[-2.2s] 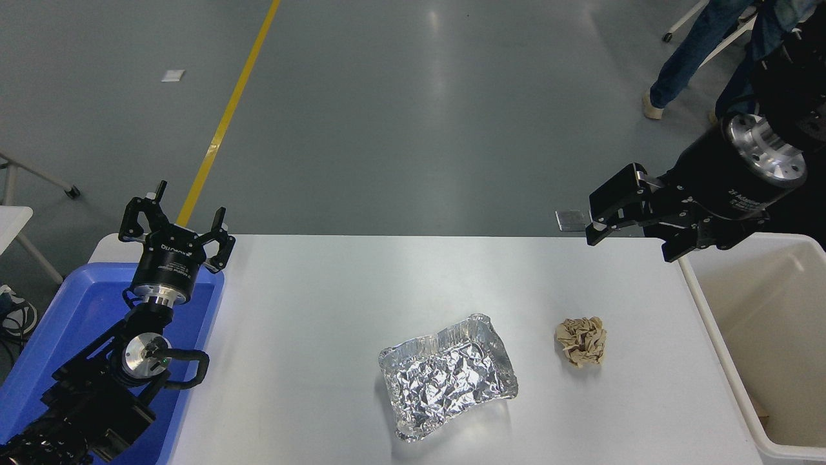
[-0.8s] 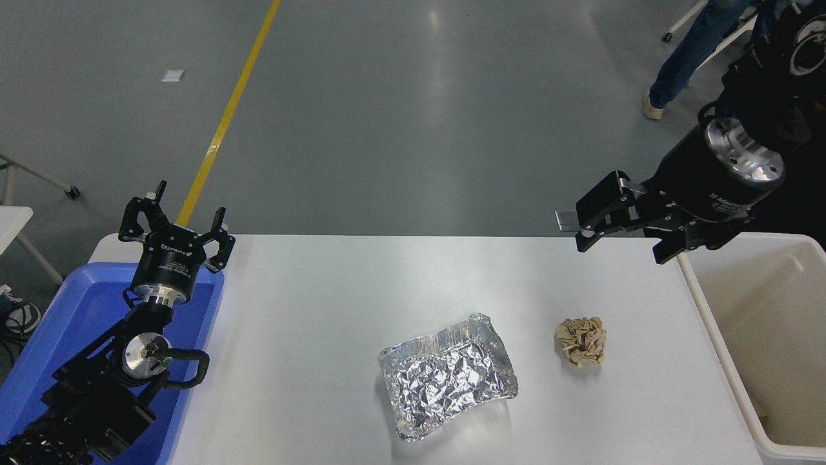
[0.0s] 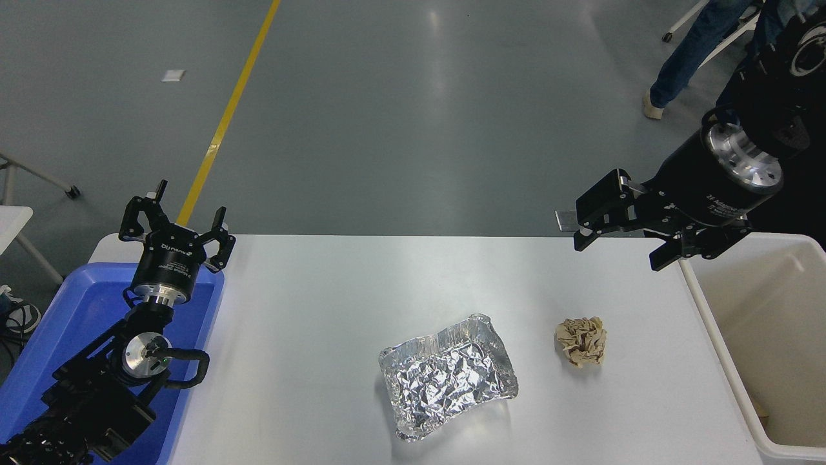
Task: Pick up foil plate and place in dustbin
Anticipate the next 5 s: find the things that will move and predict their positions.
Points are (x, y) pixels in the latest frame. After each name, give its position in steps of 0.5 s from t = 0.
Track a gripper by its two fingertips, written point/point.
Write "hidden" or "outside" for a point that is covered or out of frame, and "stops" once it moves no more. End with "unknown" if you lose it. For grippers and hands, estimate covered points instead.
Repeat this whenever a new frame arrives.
crinkled aluminium foil plate: (448, 376) (448, 376) (448, 376) (448, 376) (448, 376) (448, 376) (452, 374) (455, 371) (455, 346) (461, 287) (481, 179)
robot's right gripper: (582, 242)/(653, 260) (566, 279)/(633, 296) (528, 300)/(585, 309) (506, 315)/(558, 321) (502, 339)/(552, 348) (495, 349)/(542, 361) (510, 351)/(529, 356) (510, 353)/(510, 353) (504, 349)/(504, 349) (521, 271)/(521, 271) (550, 170)/(550, 170)

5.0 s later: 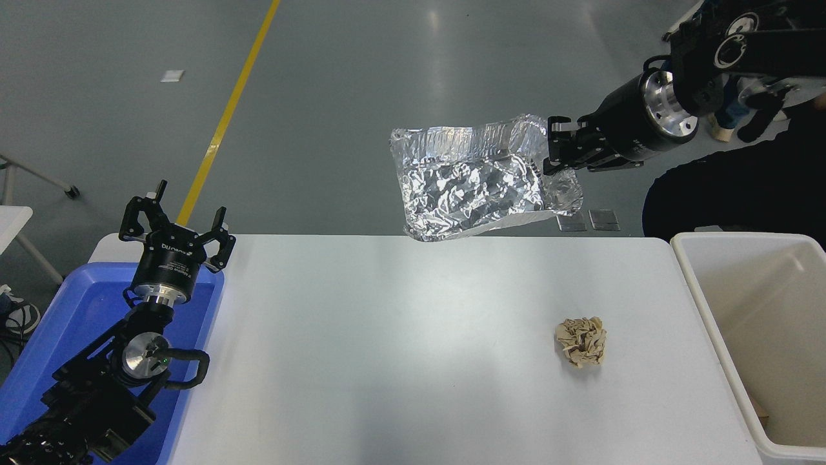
crinkled aluminium foil plate: (481, 177) (513, 164) (641, 153) (748, 179) (789, 243) (795, 309) (794, 336) hidden hidden hidden hidden
robot's right gripper: (550, 169)/(550, 169) (564, 152)/(564, 152) (698, 148)/(698, 148) outside outside outside outside (796, 232)/outside (673, 134)/(718, 168) (586, 155)/(642, 181) (582, 214)/(650, 227)

